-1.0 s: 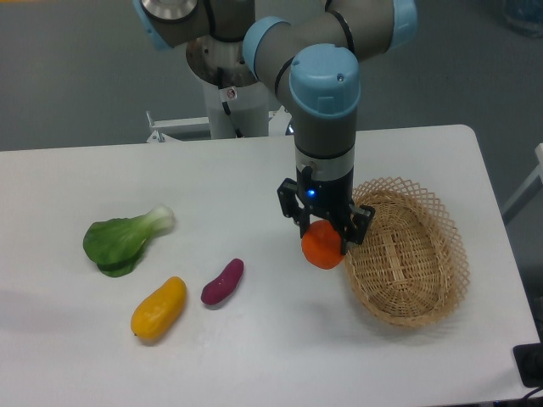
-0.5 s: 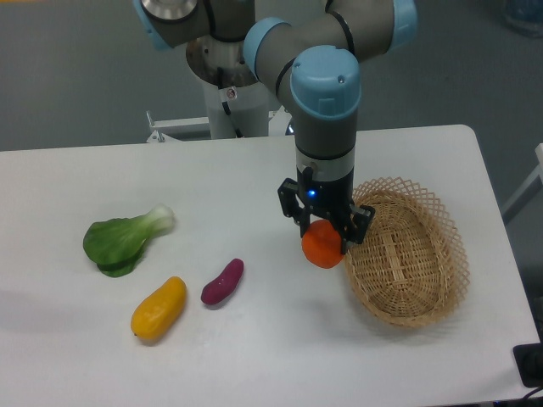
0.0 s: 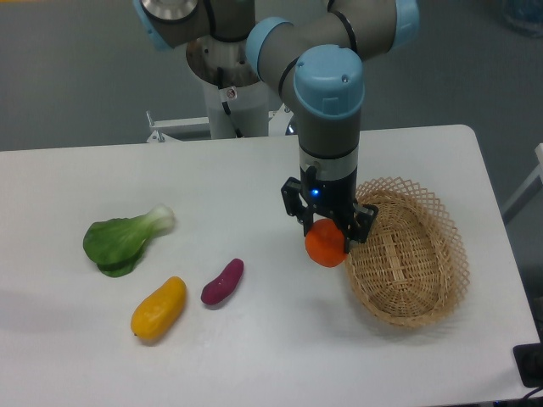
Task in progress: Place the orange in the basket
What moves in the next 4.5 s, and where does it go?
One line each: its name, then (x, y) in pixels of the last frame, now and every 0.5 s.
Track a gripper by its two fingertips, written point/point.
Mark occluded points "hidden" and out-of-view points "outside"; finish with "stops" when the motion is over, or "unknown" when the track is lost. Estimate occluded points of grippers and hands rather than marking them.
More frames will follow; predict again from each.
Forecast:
orange: (327, 243) (363, 230) (383, 224) (380, 229) (375, 231) stops
gripper: (343, 248)/(312, 235) (370, 238)/(340, 224) (400, 229)/(374, 214) (394, 236)/(367, 226) (389, 234)/(363, 221) (394, 235)/(358, 217) (410, 238)/(368, 218) (421, 238)/(376, 216) (411, 218)/(369, 189) (417, 217)/(375, 187)

